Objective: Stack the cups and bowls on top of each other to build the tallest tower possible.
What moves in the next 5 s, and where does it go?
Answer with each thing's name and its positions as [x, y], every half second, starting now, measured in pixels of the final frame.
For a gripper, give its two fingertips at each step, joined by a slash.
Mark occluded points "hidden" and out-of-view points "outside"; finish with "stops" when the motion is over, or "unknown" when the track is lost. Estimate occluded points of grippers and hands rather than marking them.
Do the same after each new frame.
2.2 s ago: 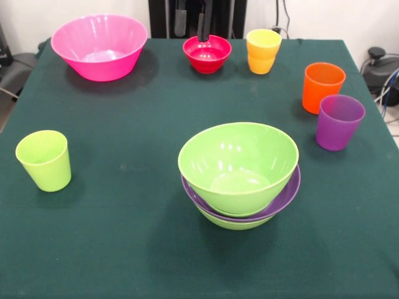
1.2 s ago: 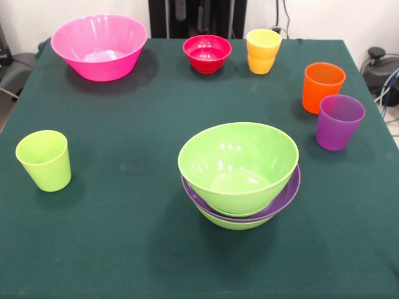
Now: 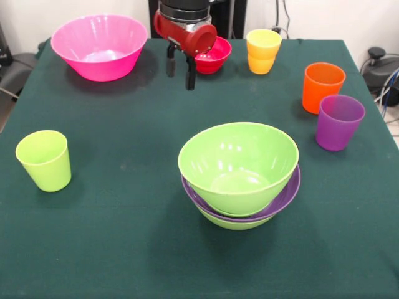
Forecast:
small red bowl: [207, 54] [207, 54] [207, 54] [207, 54] [207, 54] [207, 54] [207, 54] [207, 54] [207, 54] [208, 47] [206, 42]
gripper: [187, 87]/[174, 77] [216, 78]/[201, 68] [225, 69]/[210, 59] [228, 58]/[213, 49] [230, 50]/[216, 41] [225, 63]/[211, 54] [228, 66]/[215, 57] [232, 54]/[220, 45] [229, 55]/[218, 46] [229, 62]/[217, 53] [230, 64]/[218, 55]

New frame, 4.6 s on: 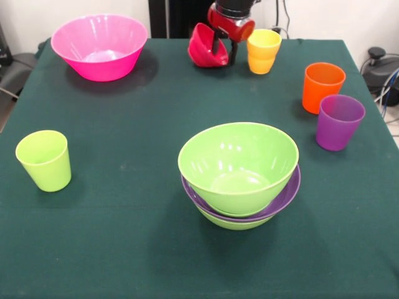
gripper: [229, 63]/[217, 55] [229, 64]/[218, 55] [223, 63]/[211, 54] [212, 61]/[201, 53] [210, 60]/[199, 52] [211, 60]/[200, 52] [211, 60]/[200, 52] [209, 60]/[199, 52] [203, 60]/[193, 52] [199, 60]/[189, 52] [198, 60]/[188, 52]

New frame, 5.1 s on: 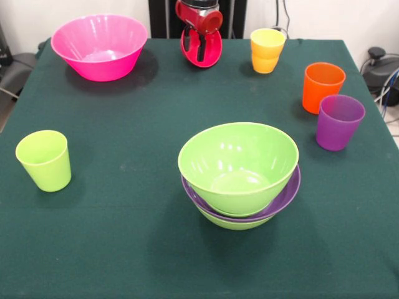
small red bowl: [201, 44] [201, 44] [201, 44] [201, 44] [201, 43] [197, 43] [188, 40] [199, 40] [203, 40] stops
gripper: [198, 60]/[188, 52] [198, 60]/[188, 52] [198, 59]/[188, 51] [201, 53]/[190, 45] [206, 39]/[195, 30] [201, 39]/[190, 30] [195, 38]/[184, 29] [197, 37]/[186, 28] [193, 34]/[181, 25] [193, 26]/[180, 18] [199, 23]/[186, 15]

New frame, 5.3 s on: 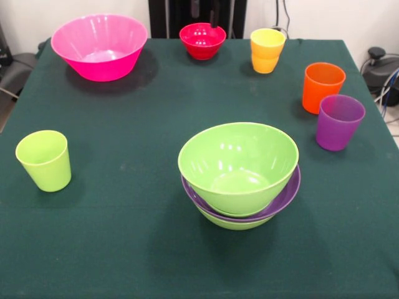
small red bowl: [203, 40] [203, 40] [203, 40] [203, 40] [203, 40] [203, 40] [202, 35] [202, 31] [202, 32] [201, 33] hidden
gripper: [211, 26]/[197, 17] [232, 35]/[218, 27] [232, 49]/[217, 42] [223, 52]/[210, 45] [221, 47]/[208, 39] [220, 51]/[207, 43] [218, 58]/[206, 51] [217, 60]/[204, 53] [218, 53]/[206, 46] [213, 33]/[200, 26] [206, 29]/[195, 22]

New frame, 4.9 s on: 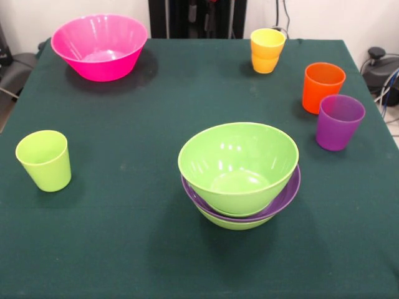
gripper: [206, 29]/[194, 22] [208, 30]/[196, 23] [202, 31]/[191, 23] [202, 35]/[191, 27] [198, 43]/[186, 34] [191, 48]/[178, 39] [190, 47]/[176, 38] [189, 32]/[174, 23] [160, 31]/[147, 21] [127, 43]/[116, 32] [121, 51]/[110, 41]

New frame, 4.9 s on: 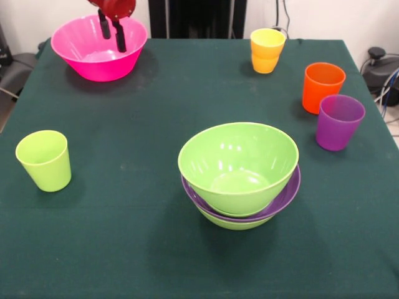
gripper: [120, 50]/[109, 40] [128, 54]/[116, 44] [132, 54]/[119, 45] [140, 61]/[127, 52] [145, 69]/[131, 60] [146, 71]/[133, 63] [140, 70]/[126, 61] [125, 64]/[112, 55] [123, 62]/[110, 54] [128, 65]/[115, 57] [125, 65]/[112, 56]

